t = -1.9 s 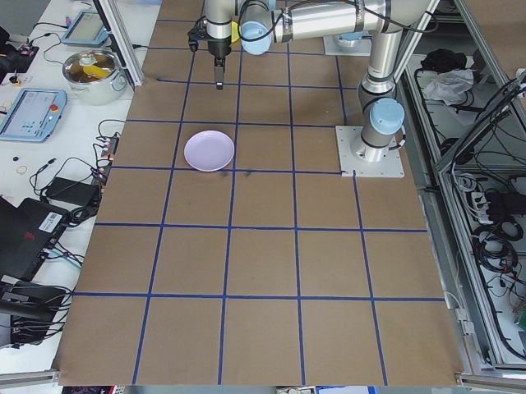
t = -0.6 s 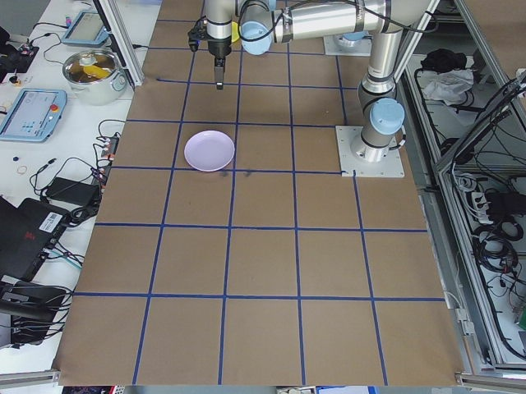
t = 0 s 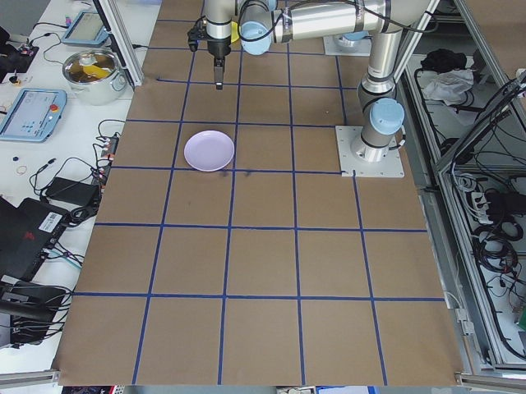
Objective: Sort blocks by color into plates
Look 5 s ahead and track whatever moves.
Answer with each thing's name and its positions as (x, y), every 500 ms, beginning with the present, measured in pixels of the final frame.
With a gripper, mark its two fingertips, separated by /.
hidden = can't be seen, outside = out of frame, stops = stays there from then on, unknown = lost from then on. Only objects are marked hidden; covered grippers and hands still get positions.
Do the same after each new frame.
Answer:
left gripper: (219, 89)/(219, 79) (218, 89)/(219, 79) (218, 89)/(219, 79) (218, 89)/(219, 79) (218, 89)/(219, 79) (218, 89)/(219, 79) (218, 89)/(219, 79) (219, 90)/(220, 80) (220, 91)/(221, 81) (235, 87)/(235, 77) (246, 85)/(246, 76)

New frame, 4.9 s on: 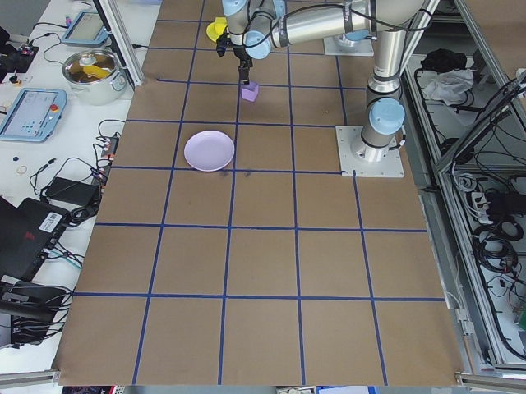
purple block: (250, 91) (250, 91) (250, 91) (250, 91) (249, 91) (245, 91) (241, 90) (231, 104) (219, 123) (207, 142) (213, 143)
left gripper: (245, 84)/(246, 75) (248, 88)/(248, 79) (250, 92)/(250, 83) (249, 94)/(250, 85) (248, 96)/(249, 87) (244, 95)/(245, 86) (240, 93)/(241, 86) (230, 106)/(231, 98) (218, 126)/(219, 117) (206, 145)/(207, 136) (206, 138)/(207, 127)

